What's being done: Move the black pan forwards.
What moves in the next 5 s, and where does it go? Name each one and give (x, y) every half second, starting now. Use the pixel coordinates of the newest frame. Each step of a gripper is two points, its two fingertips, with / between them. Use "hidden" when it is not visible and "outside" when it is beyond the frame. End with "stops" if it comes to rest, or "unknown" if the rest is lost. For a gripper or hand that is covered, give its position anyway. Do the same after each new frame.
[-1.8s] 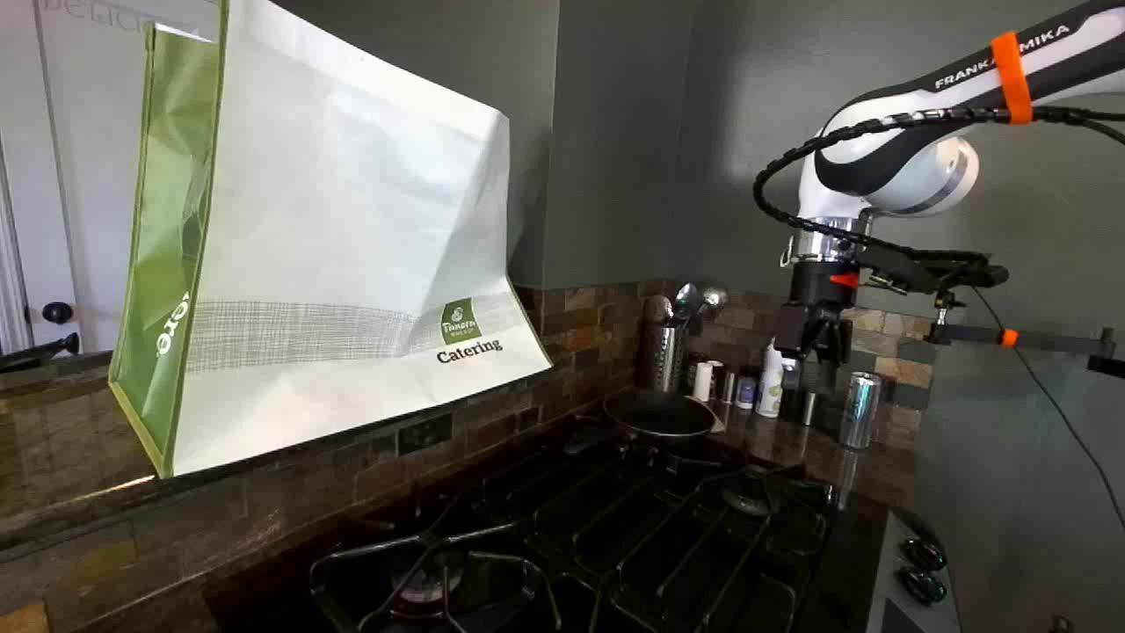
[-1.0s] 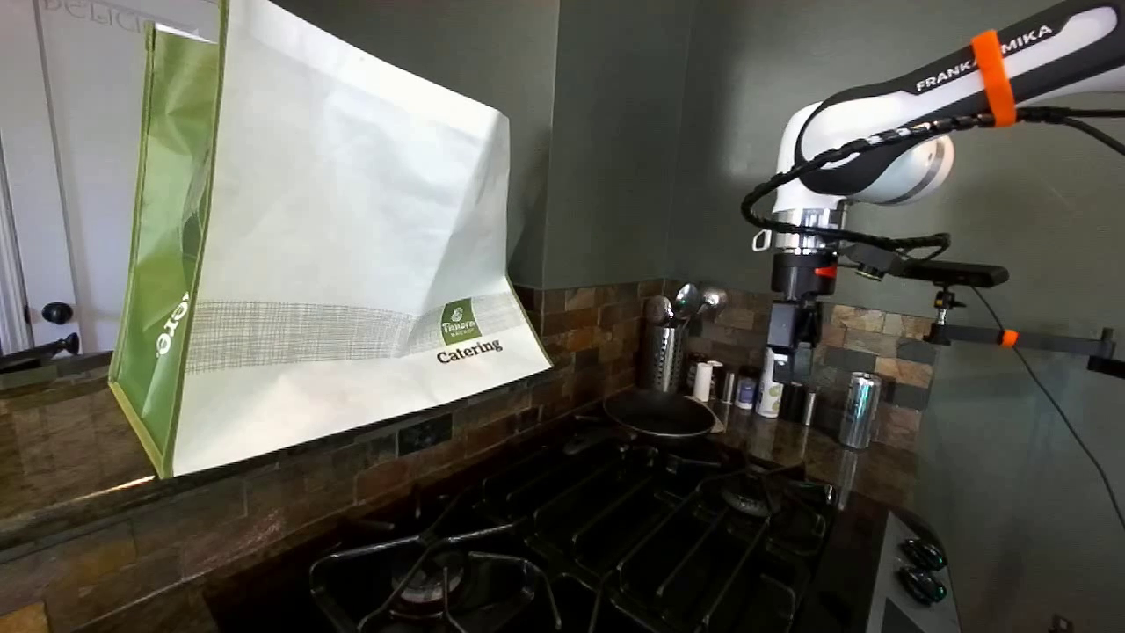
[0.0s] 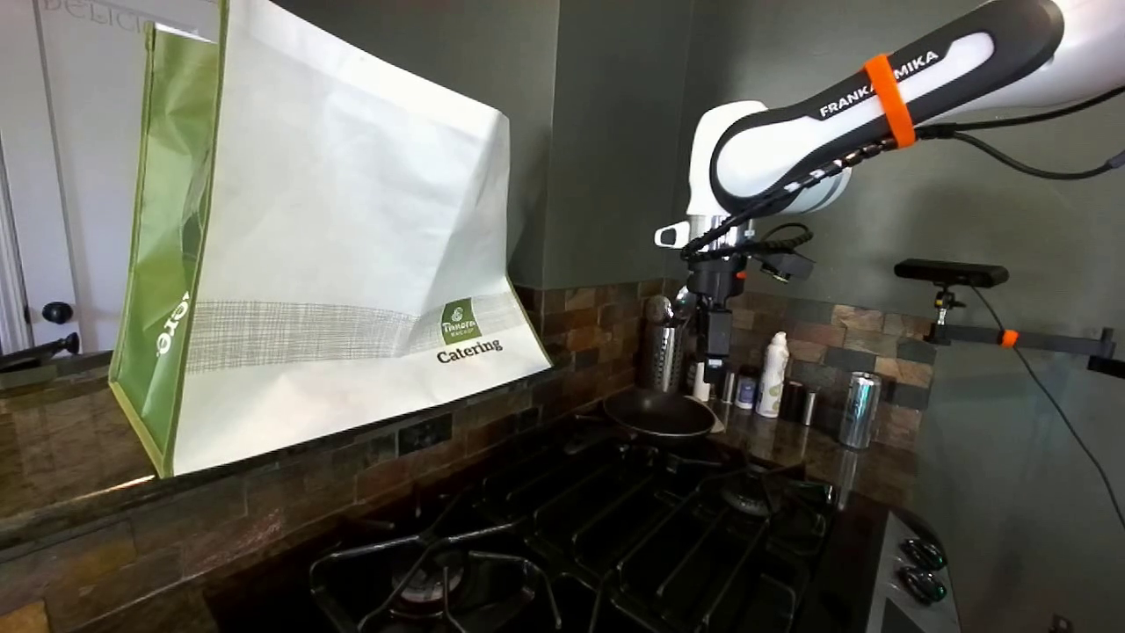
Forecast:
gripper: (704, 361)/(713, 383) (691, 354)/(702, 378) (647, 346)/(671, 378) (622, 375)/(661, 403) (608, 397)/(650, 423) (605, 402)/(647, 428) (593, 413)/(636, 438) (585, 420)/(626, 444) (589, 435)/(618, 452) (599, 444)/(613, 452) (601, 445)/(615, 452)

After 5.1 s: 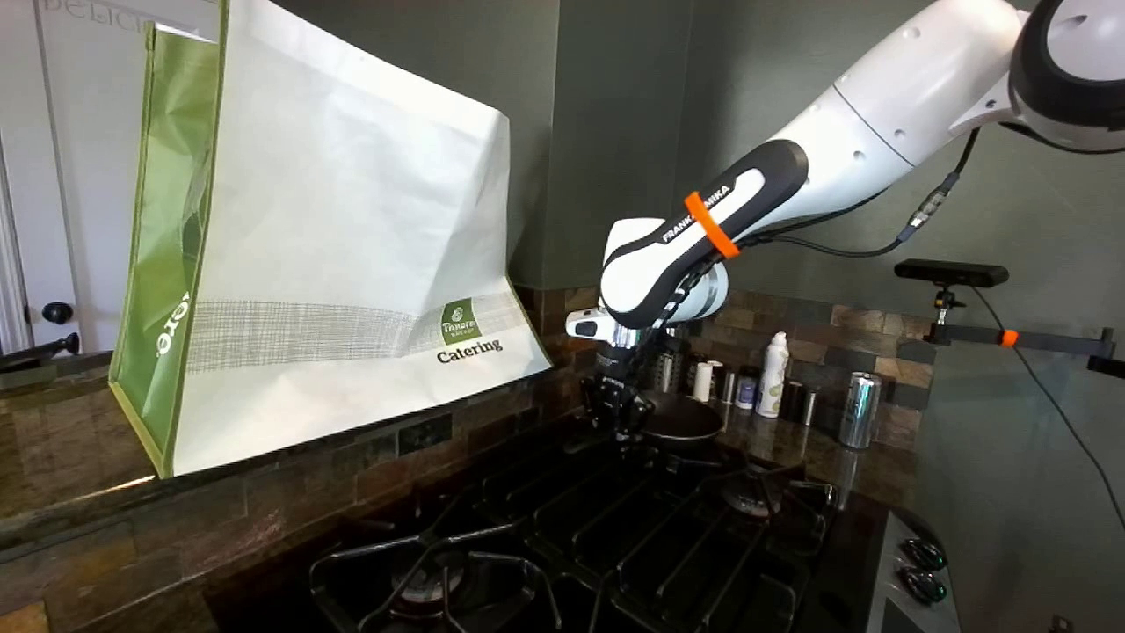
black frying pan: (659, 422) (686, 429) (714, 440) (728, 445) (742, 449) (738, 448) (742, 451) (753, 453) stops
gripper: (603, 445)/(616, 452) (618, 446)/(629, 454) (640, 450)/(649, 459) (658, 458)/(667, 467) (660, 452)/(670, 462) (658, 454)/(670, 465) (665, 461)/(678, 471) (681, 460)/(692, 470) (680, 454)/(693, 467) (671, 436)/(704, 464) (678, 420)/(711, 450)

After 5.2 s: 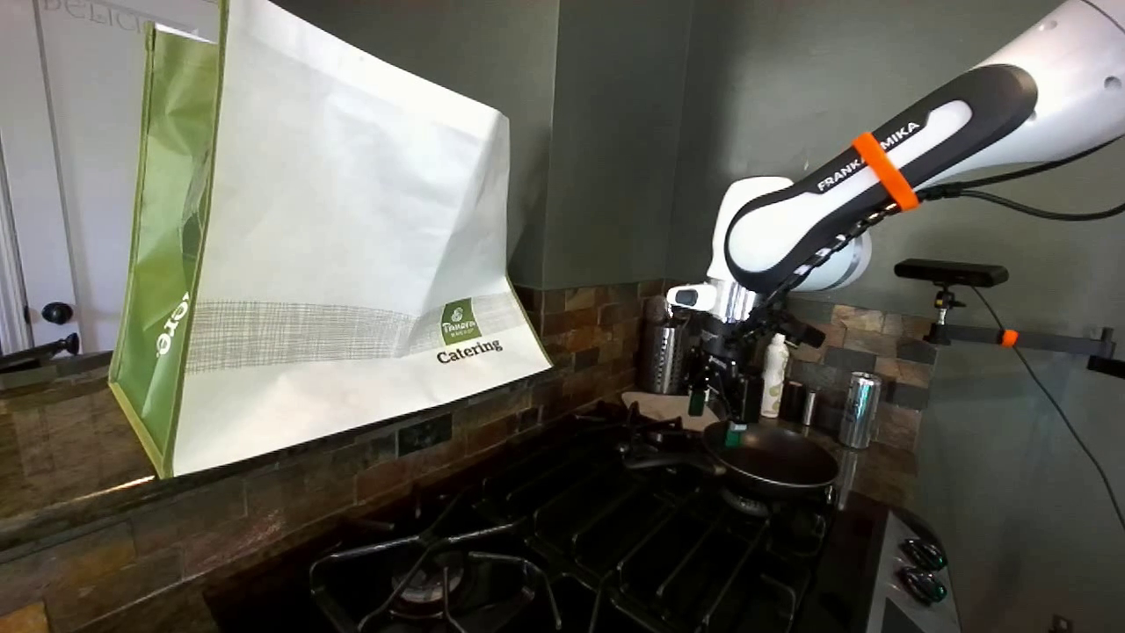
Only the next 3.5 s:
gripper: (697, 417)/(730, 445) (749, 404)/(785, 432) (762, 391)/(800, 420) (761, 372)/(800, 402) (761, 351)/(798, 383) stops

